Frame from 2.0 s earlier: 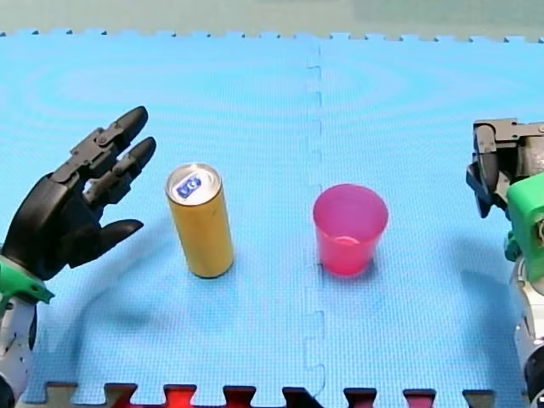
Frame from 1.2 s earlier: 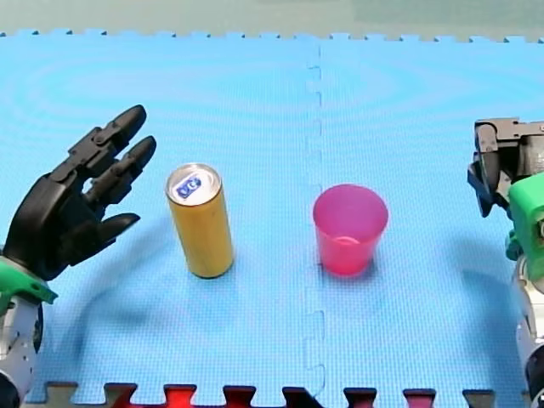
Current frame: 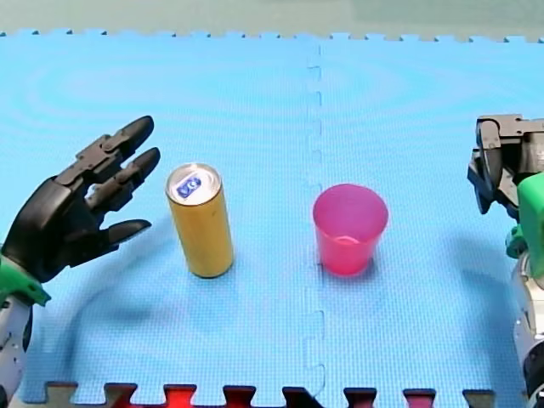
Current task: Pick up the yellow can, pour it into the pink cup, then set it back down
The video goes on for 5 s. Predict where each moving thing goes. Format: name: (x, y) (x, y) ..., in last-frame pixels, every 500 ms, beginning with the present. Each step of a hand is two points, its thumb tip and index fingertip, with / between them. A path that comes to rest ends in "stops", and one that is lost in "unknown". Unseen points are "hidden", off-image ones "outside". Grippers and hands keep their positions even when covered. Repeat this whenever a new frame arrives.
yellow can: (201, 223) (201, 223) (201, 223) (202, 222) (202, 222) (202, 222) (205, 221) (208, 219) (214, 213) (197, 200) (192, 197)
left hand: (150, 224)/(150, 119) (156, 229)/(155, 127) (169, 238)/(166, 139) (180, 238)/(183, 141) (192, 238)/(199, 144) (200, 231)/(205, 136) (210, 236)/(213, 141) (219, 235)/(220, 144) (234, 208)/(224, 138) (224, 200)/(201, 135) (221, 201)/(200, 134)
right hand: (471, 168)/(496, 187) (471, 167)/(496, 186) (472, 167)/(496, 185) (472, 169)/(498, 188) (473, 171)/(499, 190) (475, 173)/(501, 192) (476, 174)/(502, 194) (477, 175)/(503, 195) (479, 177)/(505, 198) (480, 174)/(507, 197) (475, 173)/(500, 194)

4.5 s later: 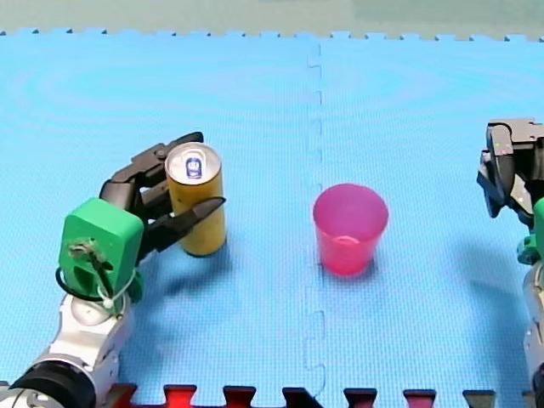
yellow can: (197, 200) (192, 197) (198, 132) (220, 98) (258, 94) (274, 106) (268, 107) (260, 106) (268, 110) (275, 110) (246, 118)
left hand: (224, 200)/(201, 135) (221, 201)/(200, 134) (231, 144)/(209, 67) (262, 125)/(242, 39) (294, 132)/(289, 43) (303, 149)/(319, 62) (295, 156)/(323, 72) (287, 162)/(328, 89) (293, 167)/(335, 94) (300, 167)/(342, 91) (278, 157)/(280, 69)
right hand: (480, 174)/(507, 197) (475, 173)/(500, 194) (466, 172)/(488, 195) (459, 171)/(480, 196) (455, 173)/(476, 197) (454, 174)/(474, 198) (450, 174)/(470, 199) (450, 177)/(470, 202) (449, 177)/(469, 202) (450, 177)/(471, 202) (453, 178)/(474, 204)

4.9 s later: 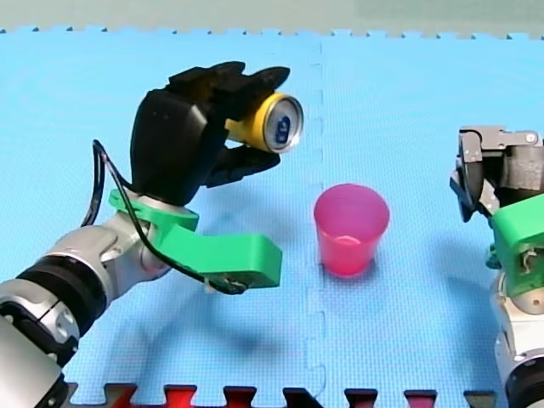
yellow can: (249, 116) (233, 123) (230, 144) (207, 154) (205, 173) (204, 191) (206, 199) (208, 207) (210, 209) stops
left hand: (279, 159)/(288, 71) (276, 150)/(247, 62) (264, 154)/(233, 78) (230, 152)/(197, 90) (231, 174)/(201, 109) (231, 197)/(205, 128) (234, 205)/(209, 137) (236, 210)/(210, 145) (237, 224)/(205, 154) (238, 243)/(197, 164) (240, 258)/(191, 171)
right hand: (453, 178)/(474, 204) (452, 179)/(474, 205) (450, 181)/(473, 207) (456, 180)/(478, 205) (458, 179)/(479, 204) (460, 178)/(480, 202) (461, 179)/(481, 203) (463, 181)/(484, 204) (464, 182)/(485, 206) stops

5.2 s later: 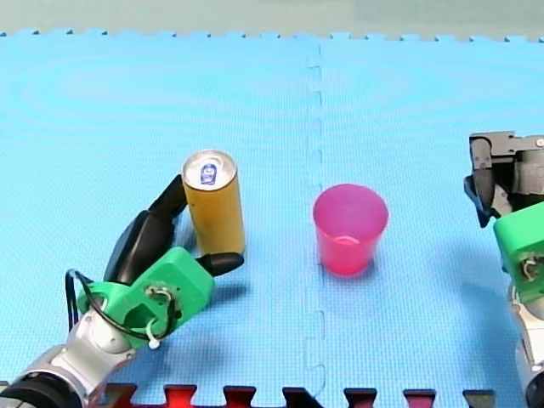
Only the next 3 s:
left hand: (242, 258)/(192, 169) (228, 236)/(182, 158) (213, 213)/(172, 146) (190, 208)/(151, 143) (178, 216)/(142, 144) (177, 240)/(156, 152) (179, 242)/(161, 153)

